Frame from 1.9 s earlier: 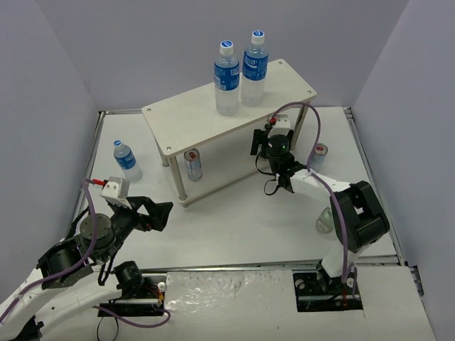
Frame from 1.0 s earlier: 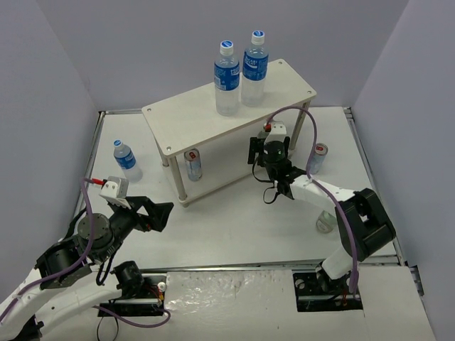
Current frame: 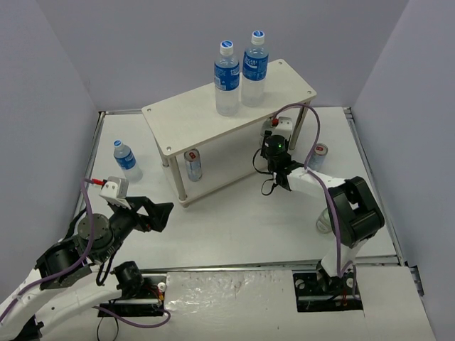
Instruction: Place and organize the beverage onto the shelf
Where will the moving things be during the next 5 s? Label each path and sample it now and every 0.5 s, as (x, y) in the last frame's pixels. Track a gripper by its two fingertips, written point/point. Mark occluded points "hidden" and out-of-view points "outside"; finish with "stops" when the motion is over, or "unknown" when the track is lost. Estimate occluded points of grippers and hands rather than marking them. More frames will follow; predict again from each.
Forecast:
clear glass bottle with green cap: (328, 220) (328, 220) (328, 220) (328, 220) (328, 220) (328, 220) (328, 219) (326, 218) (298, 214) (263, 207) (255, 206)
robot's left gripper: (151, 197)/(174, 203) (151, 197)/(175, 203) (165, 194)/(188, 203) (208, 204)/(224, 221) (275, 203)/(289, 223) (320, 202)/(330, 222) (336, 203)/(345, 223) (339, 207)/(346, 221) (304, 206)/(314, 219) (266, 197)/(278, 207) (254, 195)/(273, 210)
robot's right gripper: (268, 143)/(275, 144) (270, 145)/(277, 145) (273, 156)/(292, 159) (310, 142)/(335, 155) (330, 137)/(355, 152) (333, 145)/(358, 154) (348, 157)/(373, 164) (347, 162)/(372, 168) (323, 169)/(348, 173) (301, 181)/(324, 182) (293, 181)/(315, 181)

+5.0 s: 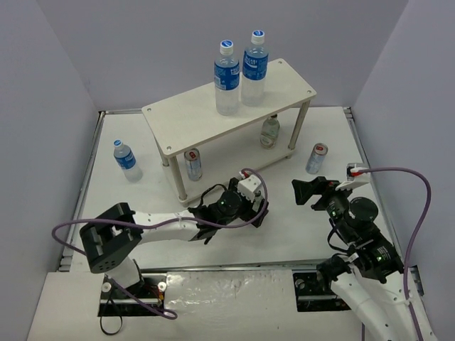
clear glass bottle with green cap: (255, 206) (255, 206) (255, 206) (255, 206) (255, 205) (248, 186) (245, 163) (244, 153) (244, 149) stops
robot's left gripper: (254, 195)/(272, 209) (225, 177)/(247, 191) (190, 181)/(213, 192) (186, 184)/(209, 194) (186, 187)/(208, 196) (176, 189)/(199, 199) (173, 190)/(196, 200) (170, 190)/(192, 200) stops
robot's right gripper: (292, 181)/(314, 181) (263, 193)/(282, 189) (242, 199)/(263, 192) (243, 207)/(261, 201) (246, 205)/(261, 200) (239, 183)/(255, 178) (237, 161)/(252, 158) (234, 152)/(249, 150) (235, 147)/(249, 145) (232, 149)/(251, 147) (233, 151)/(250, 150)

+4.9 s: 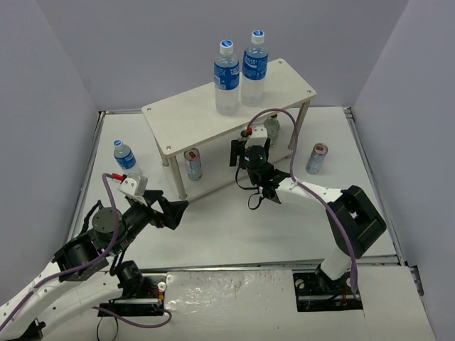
clear glass bottle with green cap: (244, 149) (246, 146) (249, 142) (251, 139) stops
robot's left gripper: (167, 192)/(189, 201) (167, 191)/(189, 201) (166, 191)/(189, 201) (167, 191)/(189, 201) (167, 191)/(190, 201) (168, 192)/(190, 201) (169, 191)/(191, 200) (167, 189)/(191, 196) (126, 173)/(155, 168) (118, 164)/(142, 155) (118, 161)/(141, 150)
robot's right gripper: (232, 151)/(249, 150) (236, 150)/(250, 150) (242, 143)/(256, 144) (242, 142)/(259, 143) (243, 150)/(261, 150) (249, 153)/(256, 153) (252, 151)/(256, 151) (253, 150)/(257, 150) (249, 170)/(257, 169) (260, 182)/(272, 179) (263, 183)/(277, 180)

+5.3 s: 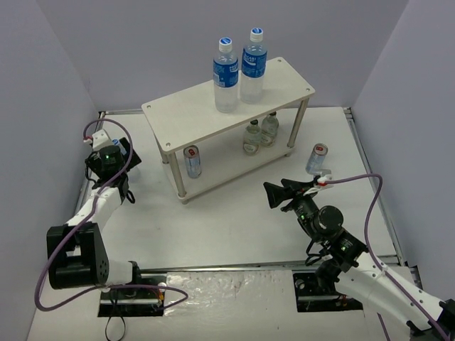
plastic bottle with blue label: (127, 161) (127, 161) (126, 160) (125, 145) (121, 113) (138, 104) (164, 104) (175, 100) (179, 97) stops
robot's left gripper: (110, 161)/(132, 149) (117, 155)/(131, 148) (119, 157)/(132, 151) (111, 133)/(127, 128) (106, 100)/(124, 99) (133, 96)/(150, 97) (158, 97)/(174, 102) (169, 93)/(185, 99) (175, 88)/(192, 95) (176, 87)/(199, 96) (168, 103)/(195, 114)

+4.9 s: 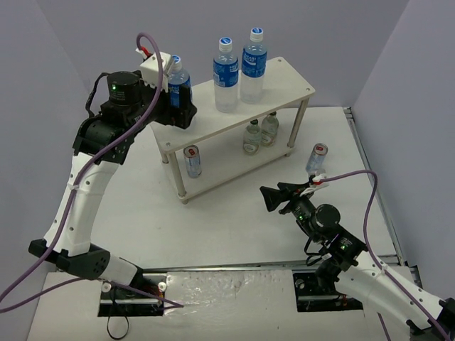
plastic bottle with blue label: (181, 96) (181, 96) (183, 92) (191, 82) stops
robot's left gripper: (171, 97)/(197, 108) (173, 116)/(189, 123) (178, 111)/(188, 116) (186, 103)/(196, 107) (190, 101)/(200, 106) (174, 103)/(200, 113) (173, 144)/(199, 155) (185, 184)/(208, 197) (185, 197)/(205, 209) (180, 204)/(200, 216) (176, 205)/(197, 216)
robot's right gripper: (260, 188)/(274, 184) (262, 188)/(276, 184) (261, 188)/(275, 184) (260, 188)/(274, 184) (260, 187)/(275, 184) (261, 187)/(277, 184) (281, 154)/(304, 156) (316, 153)/(337, 160) (310, 154)/(328, 160) (310, 155)/(328, 160) (309, 152)/(323, 155)

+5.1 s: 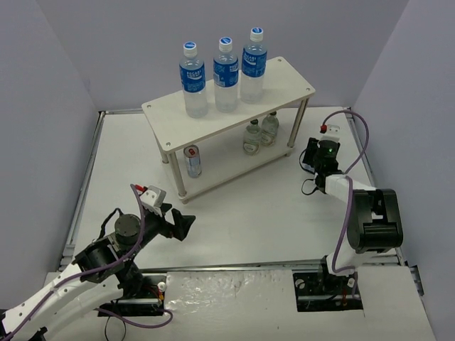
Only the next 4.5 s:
silver can with red tab: (314, 158) (294, 172) (266, 170) (243, 166) (224, 160) (220, 159) (217, 158) (217, 157) (215, 156) (211, 153)
robot's left gripper: (175, 205)/(196, 216) (165, 203)/(187, 213) (161, 204)/(183, 213) stops
robot's right gripper: (309, 153)/(320, 155) (290, 161)/(301, 162) (258, 165)/(270, 162) (227, 158)/(238, 154) (215, 157)/(226, 153) (209, 158)/(224, 152) (213, 161)/(229, 155) (216, 165)/(223, 162) (213, 164)/(219, 160) (208, 162)/(215, 158)

